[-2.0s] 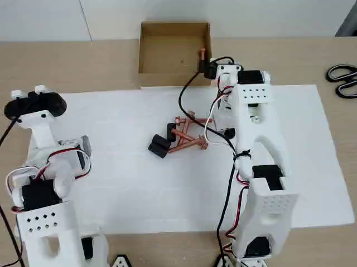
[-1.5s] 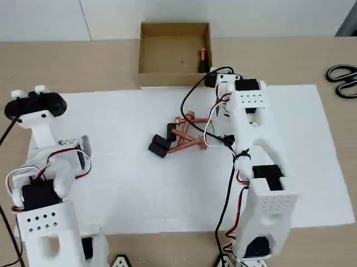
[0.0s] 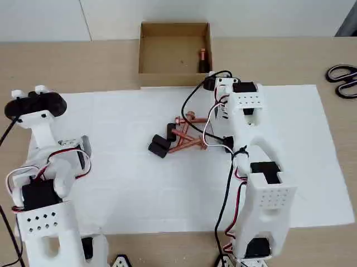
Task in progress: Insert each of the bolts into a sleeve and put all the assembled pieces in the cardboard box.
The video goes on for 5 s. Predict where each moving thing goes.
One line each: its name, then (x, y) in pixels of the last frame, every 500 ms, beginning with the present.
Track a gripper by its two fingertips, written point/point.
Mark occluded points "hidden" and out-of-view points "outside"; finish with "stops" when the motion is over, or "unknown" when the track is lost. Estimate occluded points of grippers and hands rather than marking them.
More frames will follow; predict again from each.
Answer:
copper bolt: (187, 145) (187, 145) (187, 145) (187, 145) hidden hidden (187, 145) (187, 145) hidden hidden (114, 124)
black sleeve: (228, 144) (241, 137) (254, 130) (267, 123) (267, 123) (267, 123) (267, 123) (267, 123) (267, 123) (266, 124) (265, 125)
left gripper: (60, 141)/(85, 136) (95, 137)/(116, 139) (130, 132)/(146, 143) (165, 128)/(176, 146) (185, 135)/(192, 156) (187, 138)/(193, 159) (189, 140)/(192, 151) (189, 141)/(192, 148) (187, 136)/(190, 144) (144, 122)/(151, 127) (111, 114)/(120, 116)
right gripper: (222, 140)/(234, 140) (235, 133)/(247, 133) (248, 126)/(261, 127) (261, 119)/(274, 120) (261, 119)/(274, 120) (261, 119)/(274, 120) (261, 119)/(274, 120) (261, 119)/(274, 120) (261, 119)/(274, 120) (260, 120)/(273, 121) (258, 121)/(272, 122)

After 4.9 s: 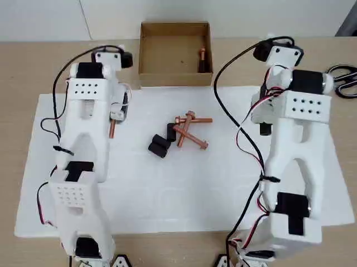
copper bolt: (113, 122) (115, 131) (117, 138) (117, 138) (117, 138) (116, 136) (112, 127) (108, 118) (108, 110) (110, 108) (121, 108)
black sleeve: (266, 126) (263, 124) (262, 123) (262, 123) (262, 123) (262, 123) hidden hidden hidden (231, 127) hidden
left gripper: (110, 112)/(119, 113) (112, 121)/(124, 126) (113, 129)/(127, 136) (113, 127)/(126, 132) (114, 125)/(124, 128) (114, 122)/(122, 123) (110, 113)/(118, 114) (106, 104)/(115, 105) (105, 97)/(114, 98) (106, 95)/(115, 96) (116, 97)/(126, 97)
right gripper: (259, 121)/(272, 122) (257, 120)/(270, 121) (255, 118)/(268, 120) (255, 118)/(268, 120) (255, 118)/(268, 120) (254, 118)/(268, 119) (251, 116)/(264, 116) (248, 113)/(261, 113) (250, 119)/(263, 118) (236, 127)/(249, 124) (208, 135)/(220, 130)

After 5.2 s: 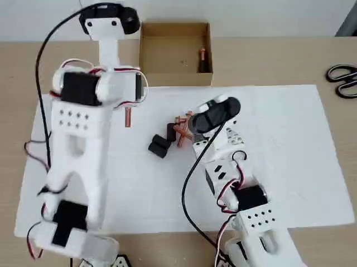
copper bolt: (128, 108) (137, 108) (145, 107) (153, 104) (156, 100) (157, 99) (160, 99) (163, 105) (164, 109) (165, 114) (166, 120)
black sleeve: hidden hidden hidden (182, 139) (178, 138) (176, 136) (174, 141) (173, 144) stops
left gripper: (124, 98)/(133, 99) (132, 100)/(143, 102) (140, 103)/(152, 106) (146, 102)/(159, 105) (150, 99)/(162, 101) (151, 98)/(164, 100) (154, 98)/(166, 100) (157, 104)/(170, 106) (158, 108)/(170, 110) (159, 113)/(171, 115) (160, 119)/(172, 121)
right gripper: (197, 139)/(208, 133) (190, 139)/(201, 133) (182, 139)/(194, 133) (175, 140)/(187, 133) (172, 139)/(184, 133) (170, 139)/(182, 132) (168, 144)/(180, 137) (167, 148)/(179, 140) stops

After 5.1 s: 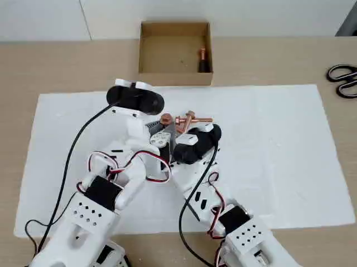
copper bolt: (166, 121) (168, 126) (169, 132) (170, 139) (177, 135) hidden (208, 40) hidden hidden hidden hidden
black sleeve: (173, 146) (173, 146) (172, 146) (172, 146) (178, 142) (194, 113) (205, 66) hidden hidden hidden hidden
left gripper: (160, 121)/(172, 123) (162, 125)/(175, 128) (162, 131)/(176, 136) (151, 132)/(174, 141) (111, 124)/(139, 122) (80, 135)/(108, 132) (70, 143)/(96, 141) (70, 144)/(97, 143) stops
right gripper: (167, 149)/(179, 142) (167, 149)/(179, 142) (167, 149)/(179, 142) (167, 148)/(179, 141) (171, 143)/(184, 137) (186, 113)/(199, 109) (197, 65)/(211, 62) (197, 45)/(212, 41) (190, 44)/(208, 39) (184, 43)/(205, 38) (185, 29)/(209, 24)

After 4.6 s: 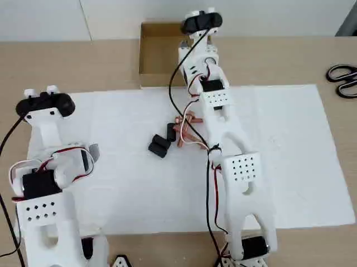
left gripper: (71, 145)/(98, 144) (71, 145)/(98, 144) (71, 145)/(98, 144) (71, 145)/(98, 144) (74, 144)/(101, 143) (71, 147)/(98, 146) (53, 160)/(79, 156) (47, 166)/(73, 161) stops
right gripper: (182, 43)/(204, 38) (187, 32)/(211, 28) (198, 44)/(224, 40) (209, 68)/(234, 64) (213, 114)/(236, 111) (202, 135)/(222, 131) (166, 143)/(184, 135) (150, 150)/(166, 140) (149, 154)/(163, 145) (151, 154)/(161, 147) (150, 152)/(160, 145)

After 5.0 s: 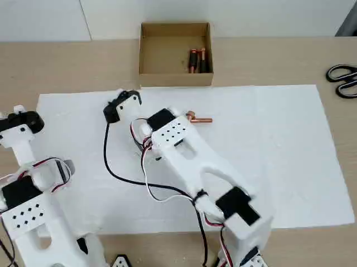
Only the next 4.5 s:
black sleeve: (156, 151) (216, 136) (268, 126) (288, 133) (307, 139) (318, 145) stops
left gripper: (46, 165)/(71, 160) (89, 137)/(115, 137) (129, 115)/(153, 120) (156, 118)/(171, 130) (183, 121)/(188, 140) (194, 133)/(196, 153) (195, 136)/(197, 152) (195, 137)/(196, 146) (198, 131)/(199, 140) (193, 128)/(198, 135)
right gripper: (150, 152)/(160, 145) (209, 135)/(221, 133) (261, 122)/(275, 124) (282, 128)/(295, 132) (302, 133)/(315, 139) (313, 139)/(325, 145) stops

